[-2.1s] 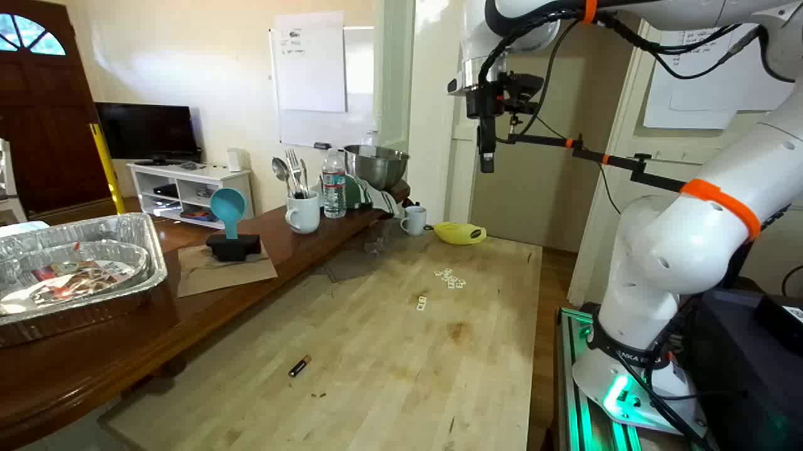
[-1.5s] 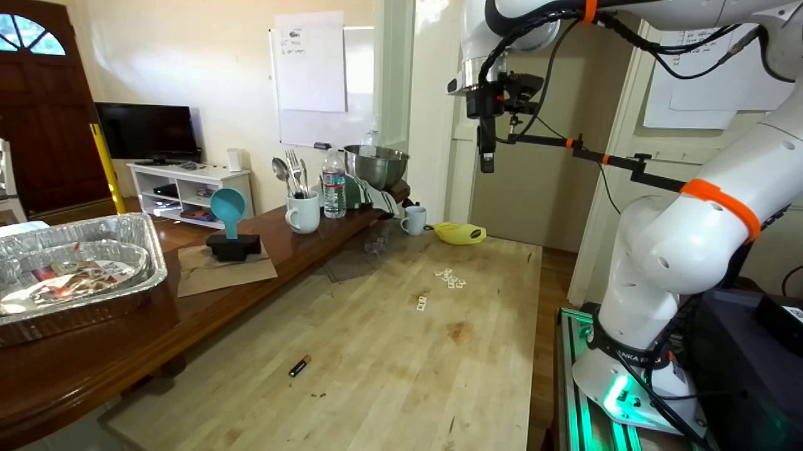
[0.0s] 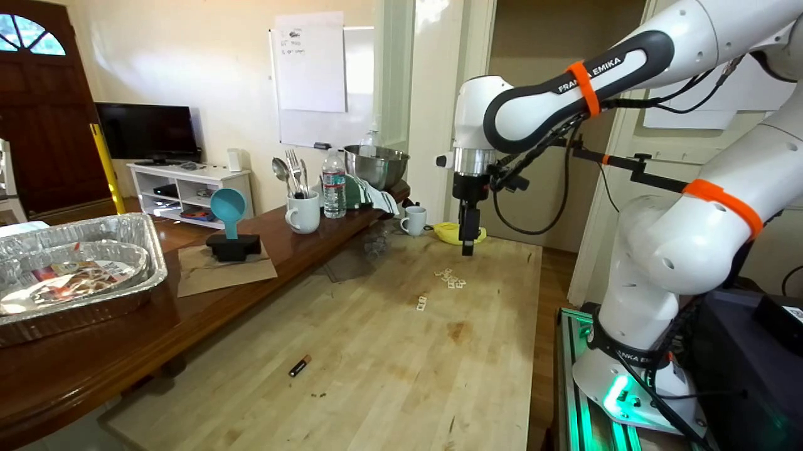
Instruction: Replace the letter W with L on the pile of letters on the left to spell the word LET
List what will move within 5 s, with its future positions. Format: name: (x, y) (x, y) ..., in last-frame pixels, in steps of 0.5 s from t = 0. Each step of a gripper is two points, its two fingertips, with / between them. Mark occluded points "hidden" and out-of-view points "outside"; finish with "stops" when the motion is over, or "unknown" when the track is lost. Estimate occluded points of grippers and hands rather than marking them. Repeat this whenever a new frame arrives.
gripper: (463, 241)/(467, 255) (451, 245)/(454, 261) (443, 241)/(439, 256) (447, 247)/(437, 263) (456, 253)/(447, 262) (451, 259)/(450, 260) (449, 266)/(449, 267) (451, 272)/(451, 272) (449, 274)/(449, 274) (445, 274)/(445, 274) (435, 275)/(435, 275)

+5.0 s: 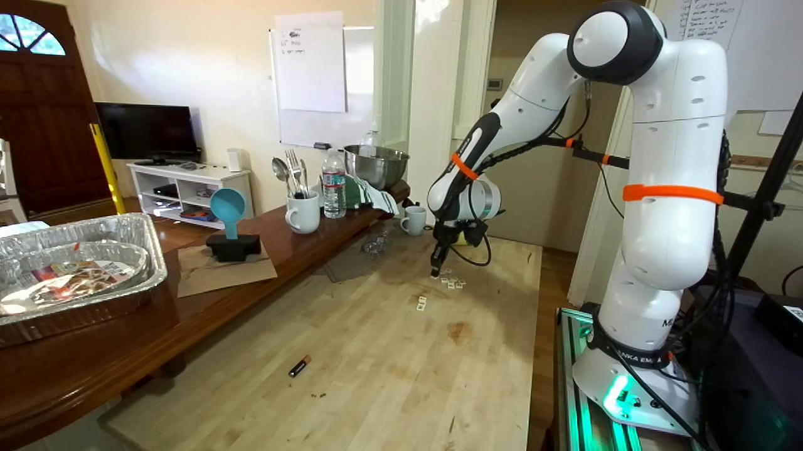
letter L tile: (434, 277) (431, 278) (434, 283) (439, 292) (439, 297) stops
gripper: (435, 275)/(435, 275) (431, 276)/(431, 277) (435, 282)/(434, 282) (441, 291)/(441, 291) (440, 295)/(440, 295) (438, 297)/(438, 297) (443, 300)/(443, 300) (439, 295)/(439, 295) (430, 300)/(430, 300) (432, 307)/(432, 308) (427, 306)/(427, 306)

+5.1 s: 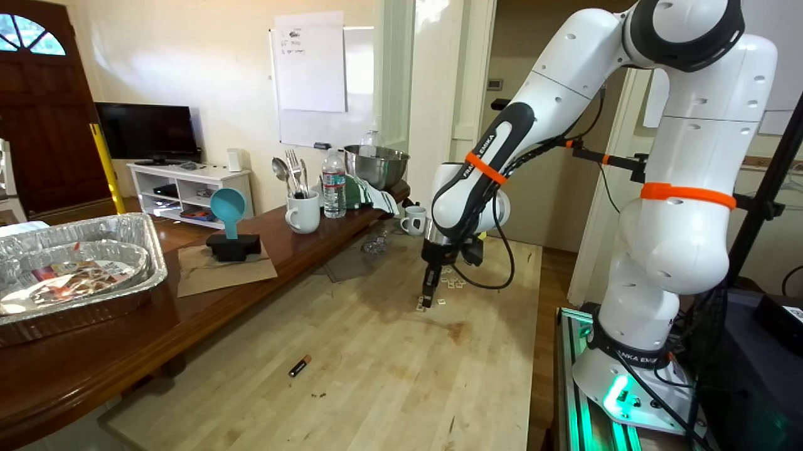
letter W tile: (420, 307) (420, 307) (419, 309) (416, 310) (413, 311) (412, 309) (411, 308) (408, 305) (405, 298) (408, 292) (413, 286)
gripper: (427, 306)/(427, 306) (425, 307)/(425, 307) (421, 309)/(421, 309) (417, 309)/(417, 309) (414, 310)/(414, 310) (412, 307)/(412, 307) (413, 308)/(413, 308) (407, 303)/(407, 303) (399, 295)/(399, 296) (400, 290)/(400, 290) (409, 283)/(409, 283)

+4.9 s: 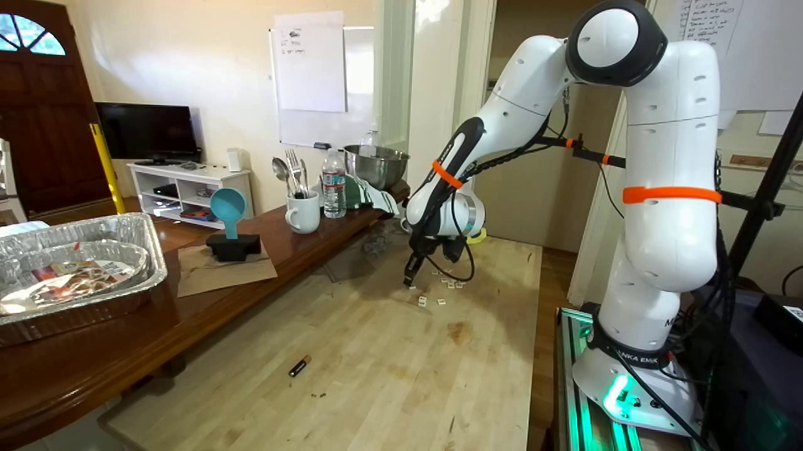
letter W tile: (412, 287) (425, 283) (438, 278) (435, 274) (435, 274) (435, 274) (435, 274) (435, 274) (435, 274) hidden hidden
gripper: (407, 284)/(407, 284) (421, 280)/(421, 280) (438, 278)/(438, 278) (437, 269)/(437, 269) (439, 276)/(439, 277) (439, 289)/(439, 289) (439, 296)/(439, 296) (440, 299)/(440, 299) (440, 299)/(440, 299) (436, 303)/(436, 303) (431, 306)/(431, 306)

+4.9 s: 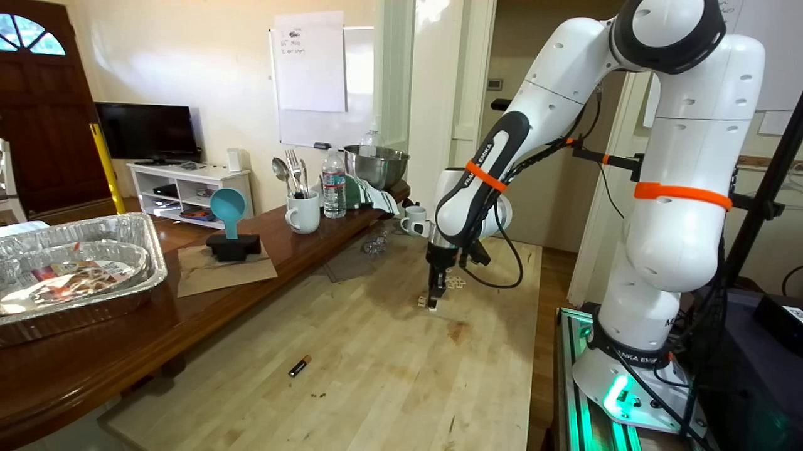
gripper: (432, 305)/(432, 306) (427, 308)/(427, 308) (421, 308)/(421, 308) (419, 307)/(419, 307) (419, 305)/(419, 305) (420, 303)/(420, 304) (420, 303)/(420, 304) (420, 304)/(420, 304) (418, 306)/(418, 307) stops

